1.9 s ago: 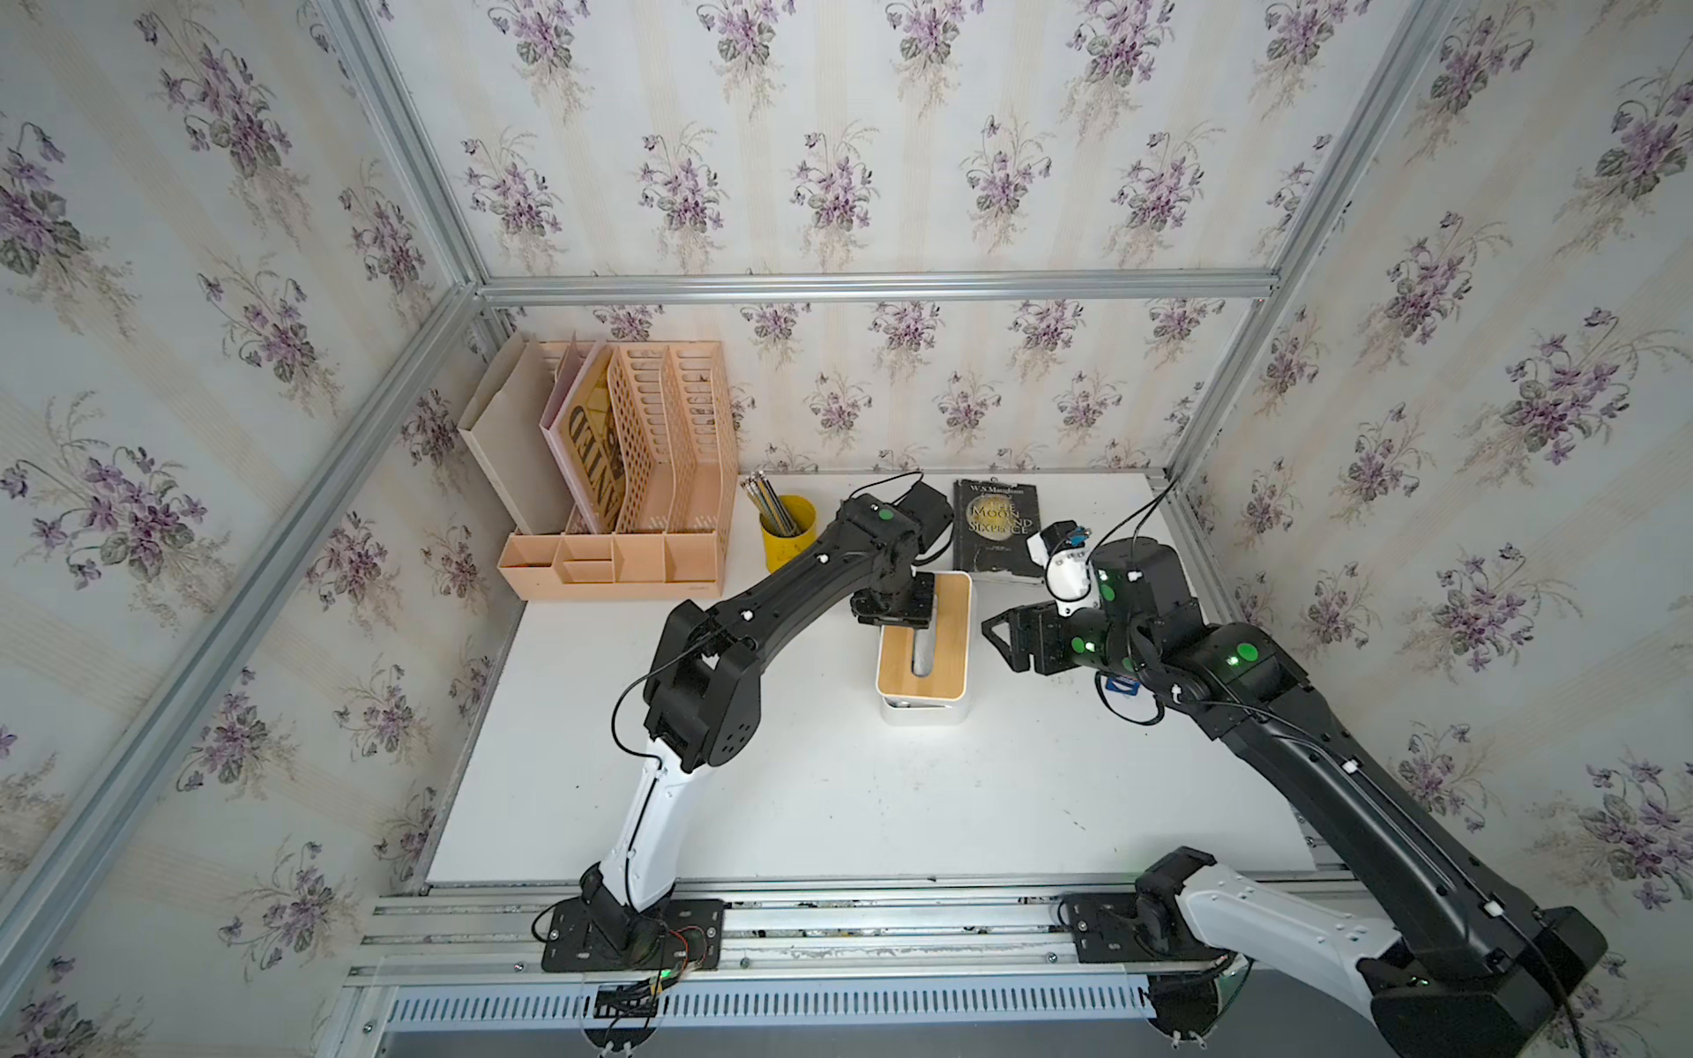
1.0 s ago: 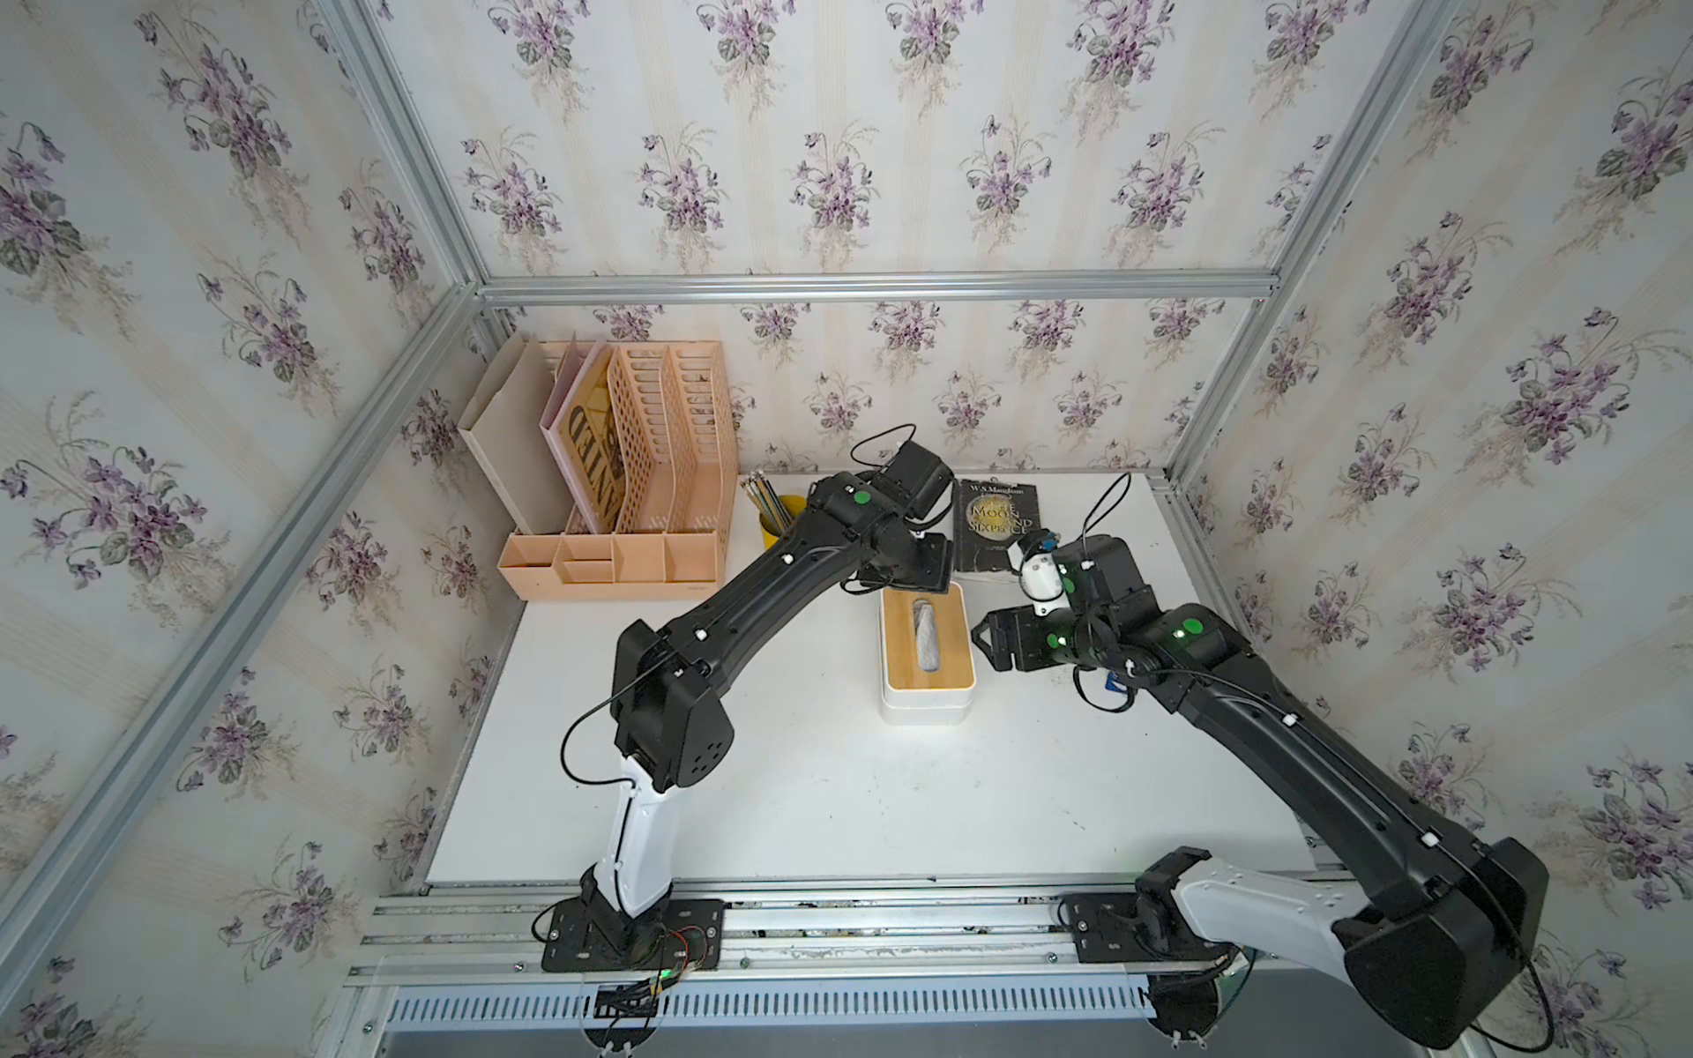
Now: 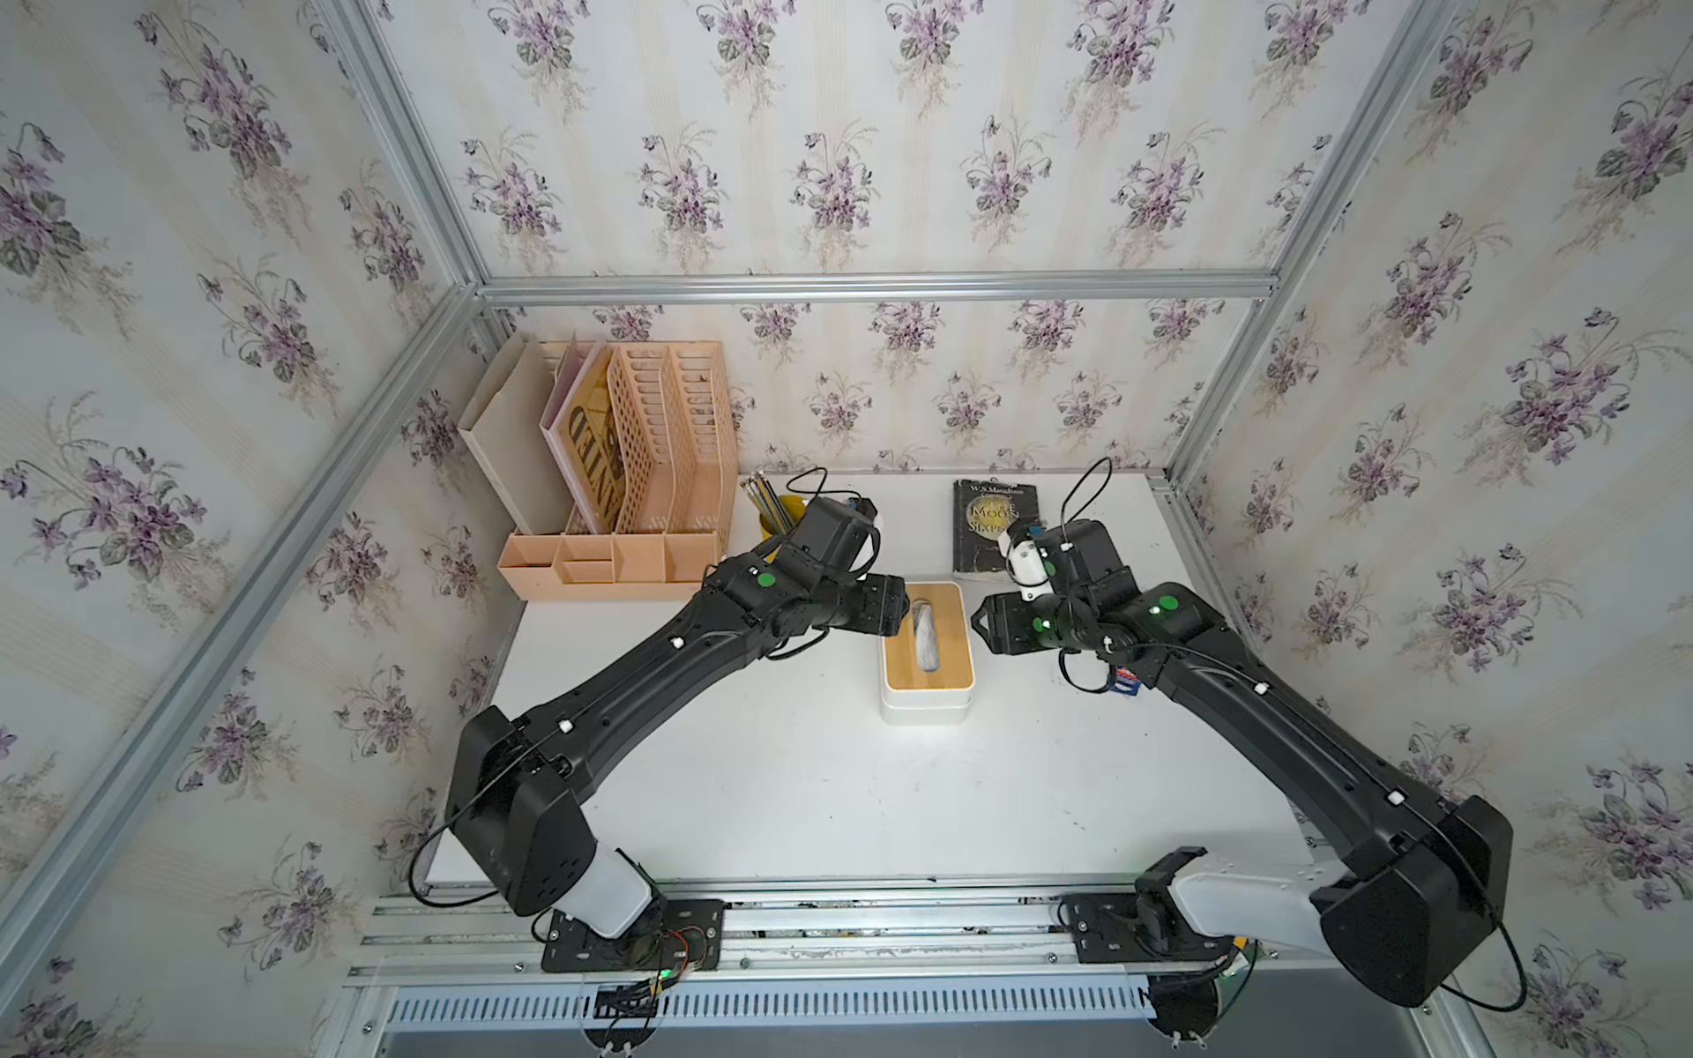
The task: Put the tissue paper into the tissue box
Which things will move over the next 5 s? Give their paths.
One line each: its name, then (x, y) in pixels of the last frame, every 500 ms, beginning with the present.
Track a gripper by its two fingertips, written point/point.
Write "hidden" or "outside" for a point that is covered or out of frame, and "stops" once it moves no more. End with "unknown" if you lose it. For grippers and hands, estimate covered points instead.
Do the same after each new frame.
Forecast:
robot's right gripper: (974, 621)/(1012, 616) (971, 644)/(991, 640) (966, 636)/(987, 633) (964, 615)/(992, 612) (952, 616)/(984, 612) (954, 629)/(975, 625) (957, 637)/(972, 634) (958, 642)/(971, 639) (945, 595)/(969, 590) stops

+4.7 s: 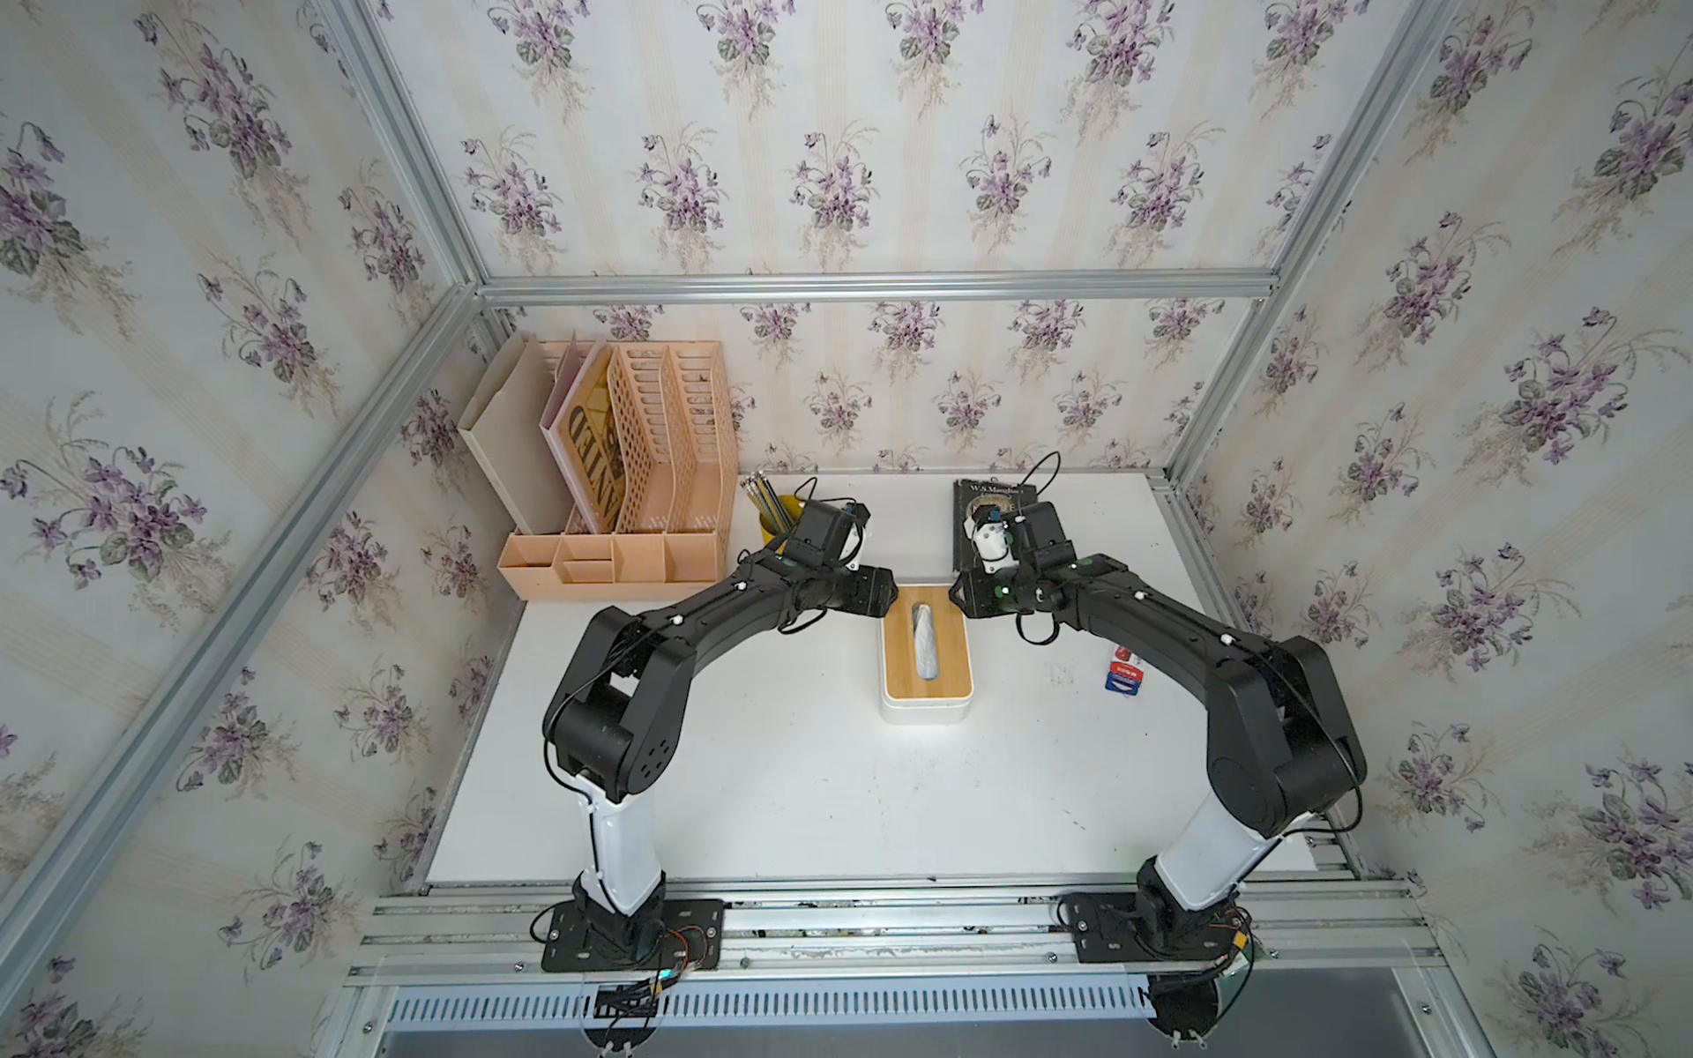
robot's right gripper: (951, 595)/(973, 592) (946, 595)/(965, 592) (942, 602)/(975, 596) (928, 643)/(966, 635) (923, 637)/(946, 632) stops

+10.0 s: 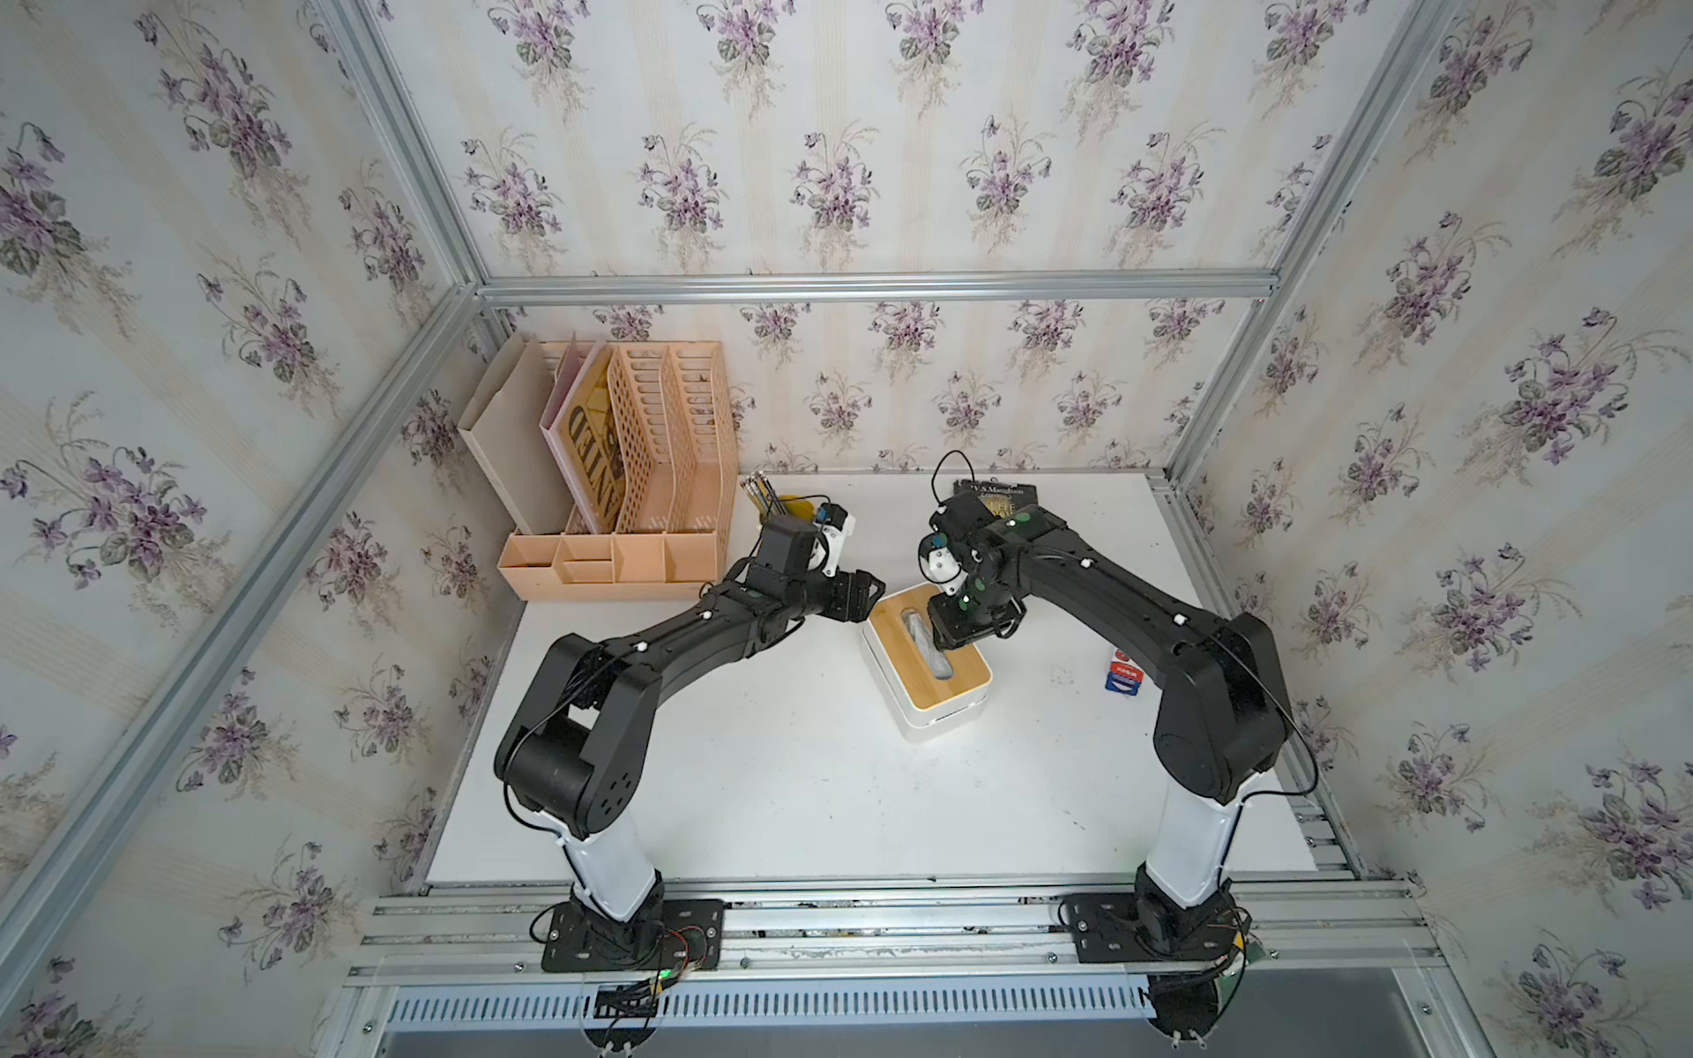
white tissue box: (926, 664) (926, 661) (926, 662) (923, 667) (923, 667) (922, 667) (915, 667) (899, 667) (880, 671) stops
slotted wooden lid: (928, 648) (929, 643) (931, 643) (926, 651) (926, 651) (925, 653) (917, 653) (899, 651) (877, 656) (880, 668) (884, 674)
white tissue paper: (928, 648) (928, 645) (928, 646) (923, 651) (923, 651) (922, 651) (915, 651) (899, 651) (877, 656) (880, 668) (881, 674)
robot's left gripper: (844, 579)/(883, 588) (847, 579)/(885, 591) (853, 579)/(890, 591) (842, 587)/(880, 599) (842, 589)/(880, 600) (843, 588)/(881, 599) (845, 589)/(882, 600) (845, 587)/(882, 598) (838, 580)/(876, 592) (802, 600)/(846, 608) (785, 628)/(831, 634)
robot's right gripper: (940, 644)/(966, 634) (939, 641)/(965, 631) (939, 643)/(965, 633) (935, 650)/(961, 641) (935, 651)/(961, 641) (937, 630)/(980, 616) (961, 687)/(988, 678) (952, 677)/(968, 673) (935, 676)/(949, 672) (937, 694)/(949, 690) (922, 664)/(950, 655)

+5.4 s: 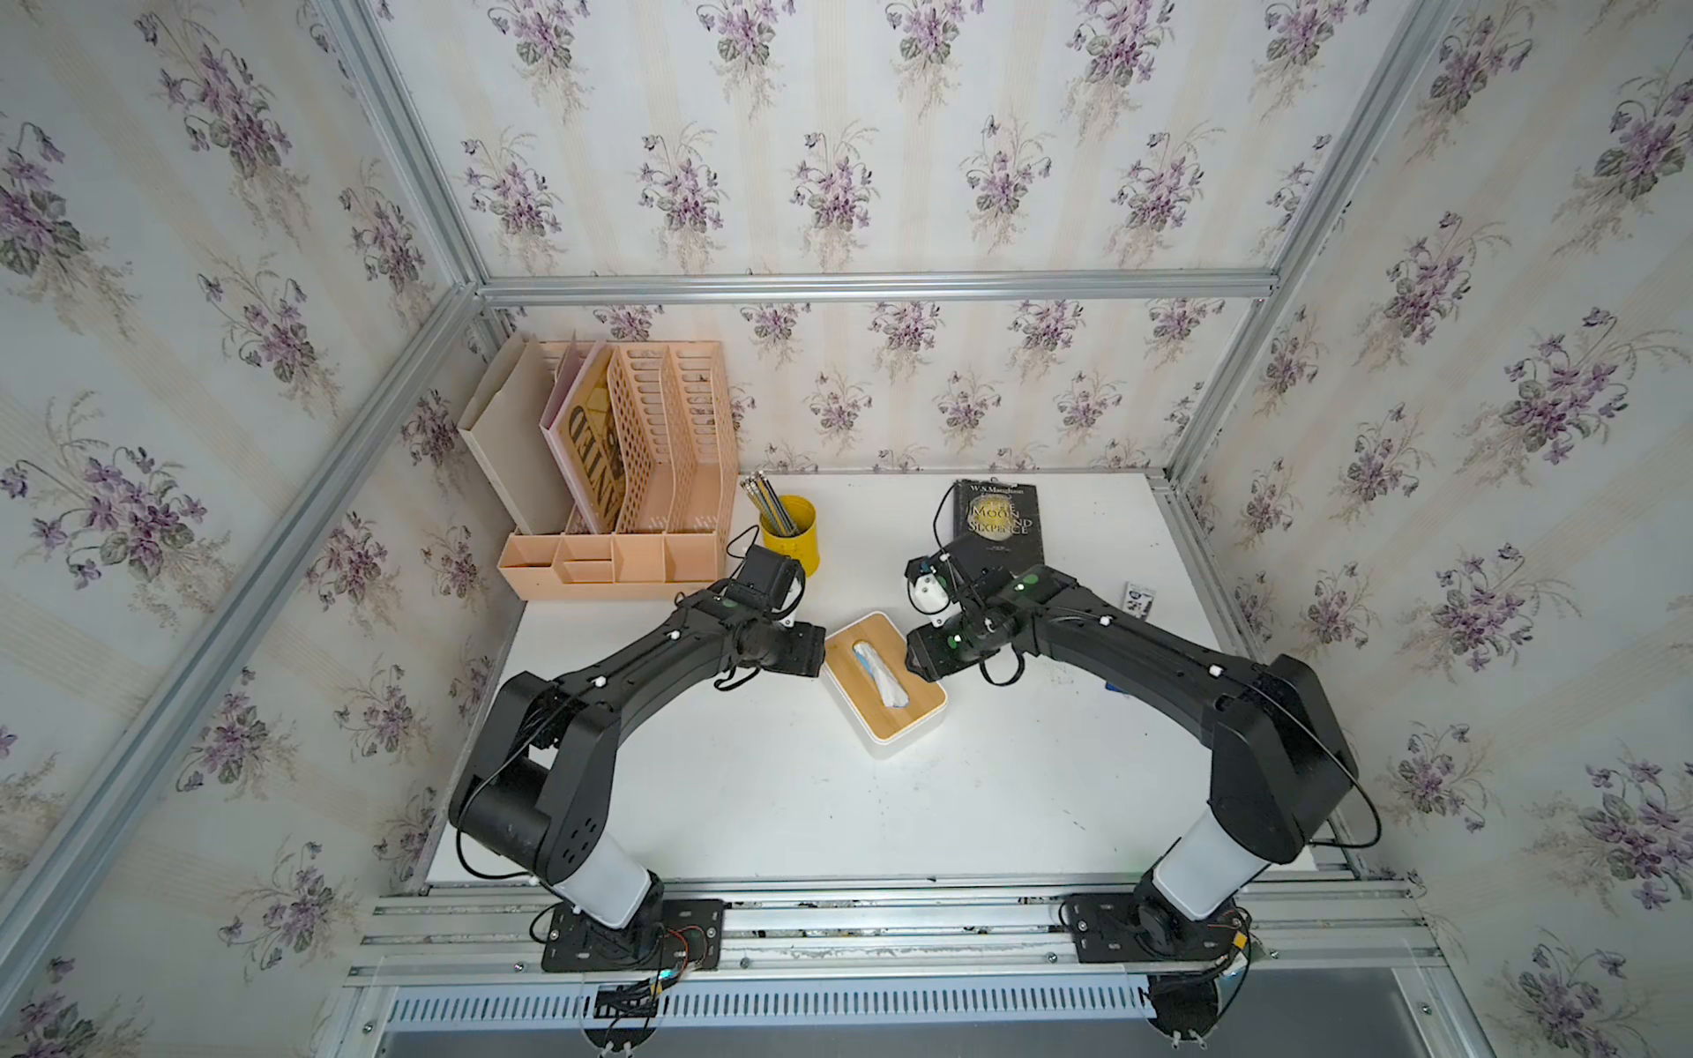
white tissue box: (884, 682) (884, 682) (881, 685) (881, 685) (881, 687) (888, 673) (902, 639) stops
slotted wooden lid: (884, 674) (884, 674) (881, 677) (881, 677) (881, 679) (888, 665) (902, 631) stops
white tissue paper: (881, 674) (881, 674) (881, 677) (881, 677) (879, 677) (887, 663) (900, 629) stops
robot's left gripper: (777, 651)/(823, 657) (776, 651)/(823, 656) (793, 639)/(837, 643) (803, 626)/(846, 630) (797, 628)/(841, 632) (764, 619)/(814, 624) (743, 625)/(794, 627) (734, 629)/(785, 630) (722, 633)/(781, 635) (692, 626)/(757, 631) (635, 634)/(703, 634)
robot's right gripper: (909, 665)/(937, 653) (897, 658)/(925, 645) (898, 657)/(919, 647) (888, 663)/(924, 646) (882, 683)/(917, 659) (892, 669)/(917, 655) (911, 634)/(940, 629) (913, 611)/(954, 615) (928, 575)/(989, 572) (1033, 566)/(1101, 565) (1054, 587)/(1125, 585)

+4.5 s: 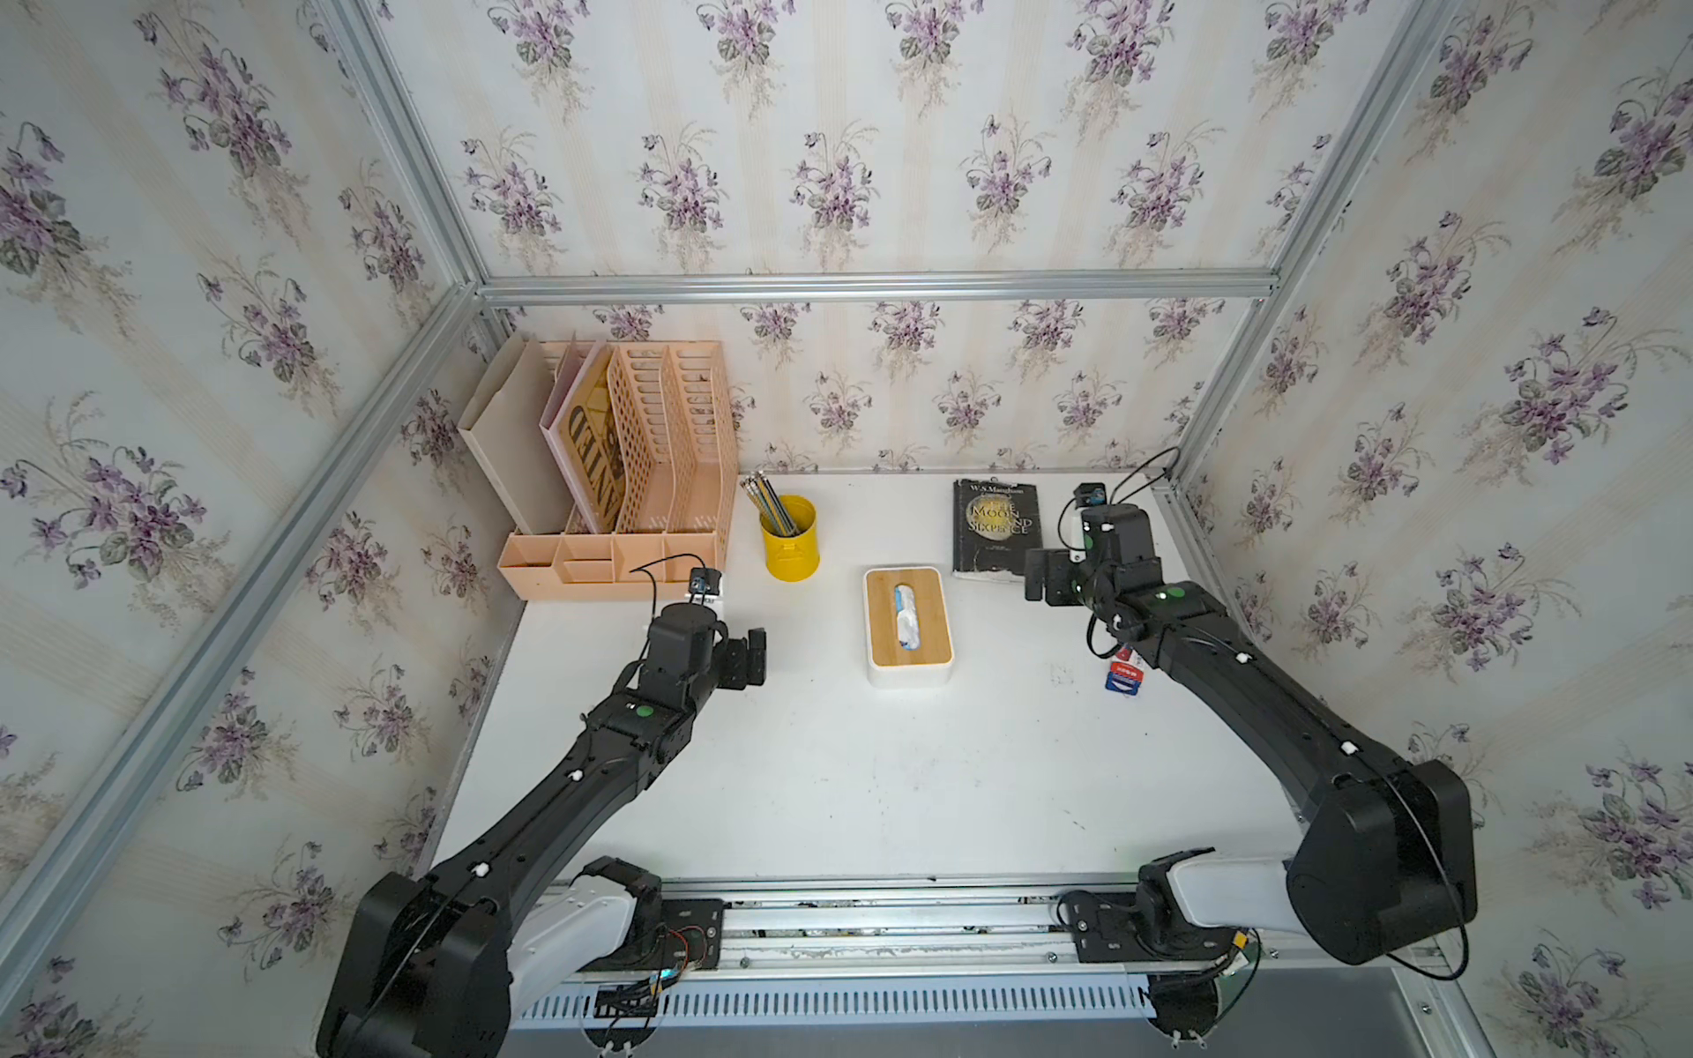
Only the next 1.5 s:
robot's left gripper: (696, 628)/(760, 633) (637, 631)/(706, 630) (633, 625)/(698, 625) (632, 611)/(697, 611)
robot's right gripper: (1027, 564)/(1095, 562) (1054, 589)/(1125, 588) (1066, 606)/(1135, 605) (1070, 603)/(1136, 607)

